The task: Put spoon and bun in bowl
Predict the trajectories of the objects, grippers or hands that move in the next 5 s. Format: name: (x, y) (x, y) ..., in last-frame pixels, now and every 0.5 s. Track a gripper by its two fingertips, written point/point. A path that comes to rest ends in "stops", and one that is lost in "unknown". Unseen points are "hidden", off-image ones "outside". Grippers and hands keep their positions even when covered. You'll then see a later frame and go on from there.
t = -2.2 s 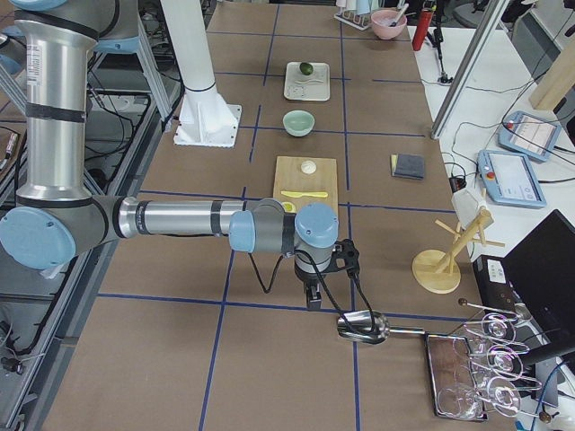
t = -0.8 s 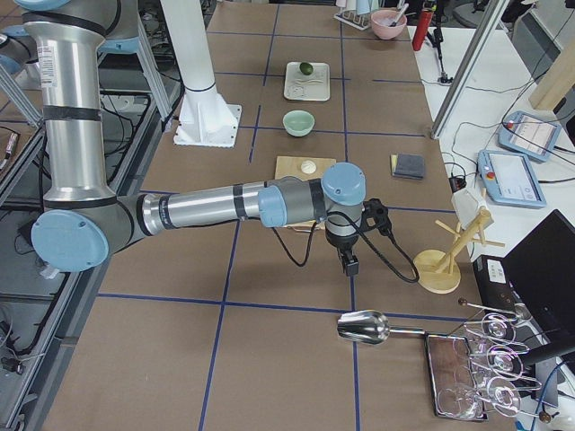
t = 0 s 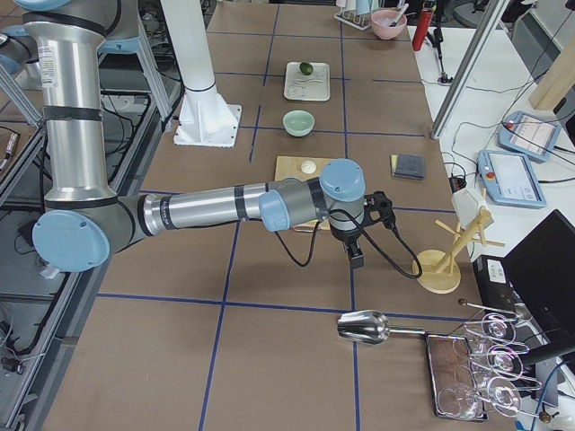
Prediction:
white spoon: (307, 83) (307, 83) (307, 83) (307, 83) (307, 83) (307, 82) (307, 81) (307, 79) (310, 90) (311, 102) (308, 112)
robot's left gripper: outside (335, 34)/(329, 39) (325, 56)/(324, 63) (320, 74)/(320, 81) (317, 78)/(318, 84) (315, 80)/(315, 86) (315, 83)/(316, 85) (316, 82)/(316, 83) (321, 87)/(322, 88) (318, 104)/(319, 105) (311, 110)/(313, 112)

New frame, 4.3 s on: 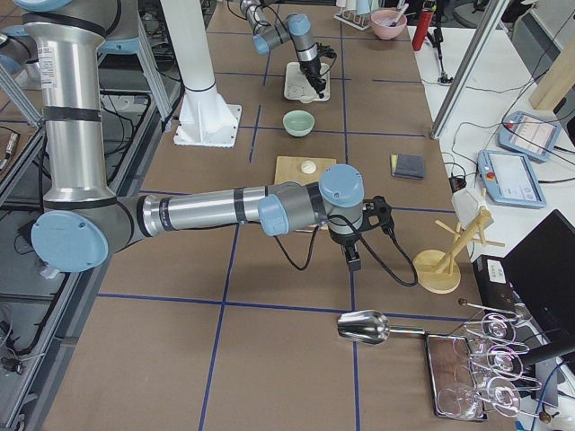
white spoon: (312, 98) (309, 108) (306, 118) (305, 119) (305, 119) (305, 119) (305, 119) (305, 119) hidden hidden (305, 119)
robot's left gripper: (321, 98)/(322, 99) (312, 110)/(314, 111) (309, 106)/(314, 111) (316, 80)/(317, 89) (343, 41)/(336, 52) (342, 5)/(337, 14) outside/(321, 1) outside stops
robot's right gripper: (343, 235)/(352, 264) (343, 234)/(352, 264) (343, 234)/(353, 263) (345, 230)/(355, 260) (345, 225)/(356, 254) (348, 211)/(363, 237) (343, 206)/(359, 231) (336, 180)/(347, 202) (323, 156)/(330, 174) (306, 156)/(312, 171) (304, 160)/(309, 173)

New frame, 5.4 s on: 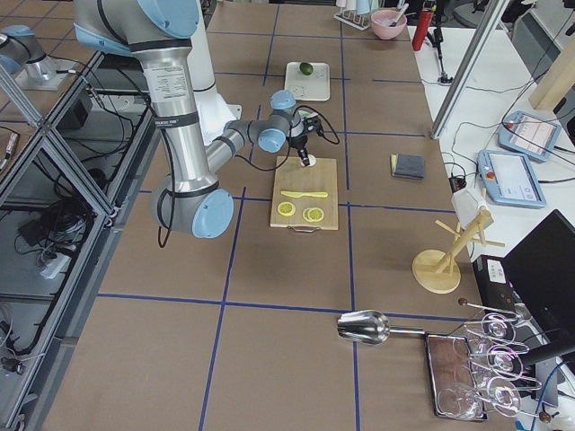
white round bun: (308, 161) (305, 140) (302, 119) (299, 116) (297, 127) hidden hidden (297, 127) stops
robot's right gripper: (306, 160)/(308, 166) (307, 130)/(307, 134) (298, 113)/(300, 118) (296, 105)/(299, 118) (303, 103)/(307, 116) (332, 126)/(341, 141) (351, 174)/(368, 191) (330, 240)/(344, 266) (301, 270)/(308, 300) (298, 271)/(303, 302) (297, 271)/(303, 302)

